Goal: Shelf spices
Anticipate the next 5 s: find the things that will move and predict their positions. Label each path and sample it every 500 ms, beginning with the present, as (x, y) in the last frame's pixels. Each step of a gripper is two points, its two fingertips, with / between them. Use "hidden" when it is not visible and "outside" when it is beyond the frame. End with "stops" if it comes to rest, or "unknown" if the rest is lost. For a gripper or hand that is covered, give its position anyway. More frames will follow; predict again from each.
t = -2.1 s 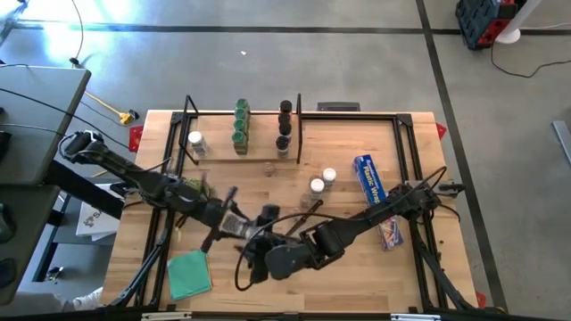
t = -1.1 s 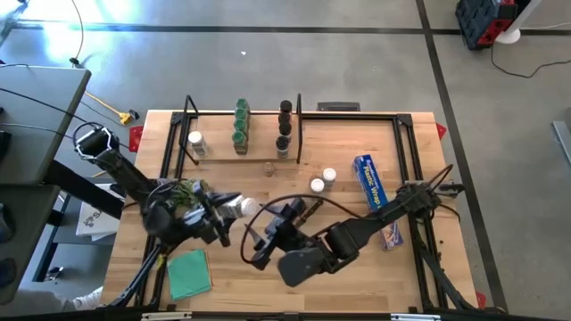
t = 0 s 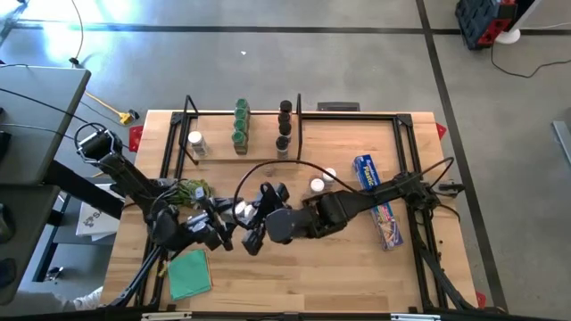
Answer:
white-capped spice jar: (236, 213) (259, 213) hidden hidden hidden (263, 232) (227, 226) (226, 215) (228, 217) (227, 221) (231, 226)
robot's left gripper: (244, 204)/(249, 215) (261, 212)/(258, 235) (266, 212)/(263, 234) (275, 215)/(273, 236) (277, 228)/(274, 239) (268, 230)/(263, 242) (239, 229)/(232, 243) (240, 219)/(235, 234) (242, 217)/(238, 232) (242, 220)/(238, 235) (246, 223)/(242, 238)
robot's right gripper: (238, 217)/(246, 205) (269, 218)/(271, 205) (271, 232)/(270, 220) (272, 231)/(272, 219) (271, 237)/(272, 226) (277, 242)/(281, 221) (249, 246)/(258, 225) (235, 243)/(243, 220) (228, 239)/(235, 216) (227, 238)/(232, 221) (236, 239)/(239, 225)

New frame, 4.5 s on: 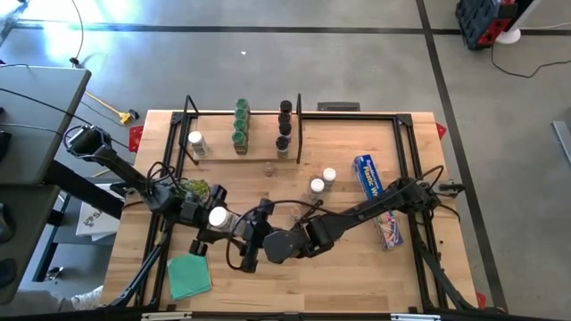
white-capped spice jar: (227, 221) (231, 226) (255, 228) (249, 230) (243, 230) (240, 230) (238, 228) (233, 196) (218, 169) (204, 142) hidden
robot's left gripper: (242, 220)/(238, 235) (246, 223)/(242, 238) (249, 219)/(244, 238) (251, 221)/(244, 240) (254, 226)/(248, 245) (255, 226)/(248, 244) (254, 225)/(249, 238) (237, 186)/(234, 200) (200, 126)/(203, 139) (198, 130)/(200, 143) (213, 117)/(214, 128)
robot's right gripper: (227, 238)/(232, 221) (236, 239)/(239, 225) (267, 241)/(270, 228) (268, 243)/(271, 231) (261, 243)/(264, 232) (259, 244)/(261, 232) (257, 242)/(260, 230) (259, 232)/(262, 212) (272, 254)/(273, 232) (280, 275)/(282, 252) (277, 276)/(283, 255)

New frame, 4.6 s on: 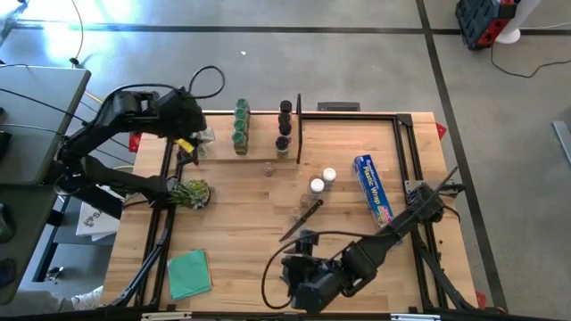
white-capped spice jar: (201, 136) hidden hidden hidden hidden hidden (205, 120) (206, 121) (206, 121) (205, 124) (203, 126)
robot's left gripper: (199, 126)/(202, 139) (213, 114)/(214, 124) (210, 111)/(213, 120) (208, 115)/(211, 123) (209, 119)/(213, 127) (205, 121)/(209, 129) (202, 117)/(208, 128) (211, 106)/(217, 118) (214, 111)/(217, 117) (215, 119)/(215, 120) (211, 121)/(211, 121)
robot's right gripper: (280, 276)/(284, 253) (276, 275)/(281, 253) (270, 263)/(274, 243) (272, 260)/(274, 241) (275, 248)/(275, 229) stops

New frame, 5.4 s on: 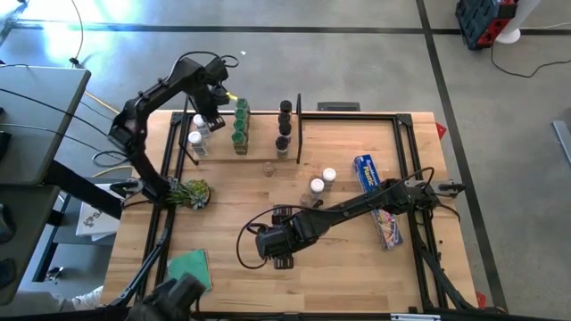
robot's left gripper: (211, 123)/(211, 123) (199, 141)/(199, 141) (194, 158)/(194, 158) (193, 148)/(193, 148) (194, 143)/(194, 143) (193, 140)/(193, 140) (190, 138)/(190, 138) (190, 134)/(190, 134) (189, 132)/(189, 133) stops
robot's right gripper: (274, 246)/(274, 227) (272, 247)/(272, 228) (265, 256)/(264, 236) stops

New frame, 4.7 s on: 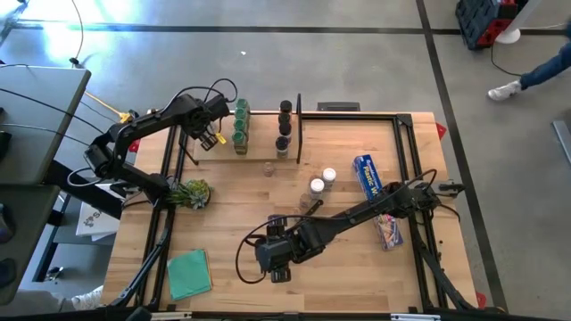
robot's left gripper: (192, 128)/(192, 128) (194, 134)/(194, 134) (202, 131)/(202, 131) (202, 128)/(202, 128) (208, 126)/(208, 126) (213, 111)/(213, 111) (213, 110)/(213, 110) (211, 108)/(211, 108) (206, 126)/(206, 126) (201, 131)/(201, 131) (201, 126)/(201, 126)

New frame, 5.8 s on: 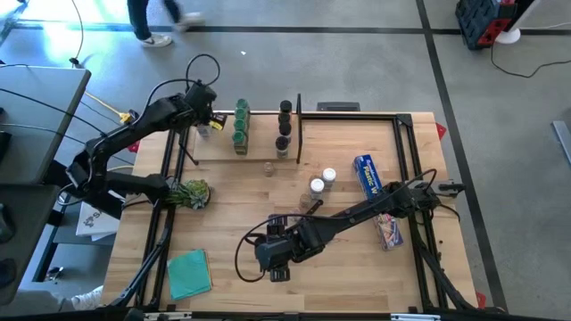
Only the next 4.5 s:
robot's left gripper: (206, 110)/(206, 110) (212, 110)/(212, 110) (209, 107)/(209, 107) (210, 104)/(210, 104) (198, 99)/(198, 99) (198, 104)/(198, 104) (199, 113)/(199, 113) (199, 124)/(199, 124) (197, 125)/(197, 125) (199, 129)/(199, 129)

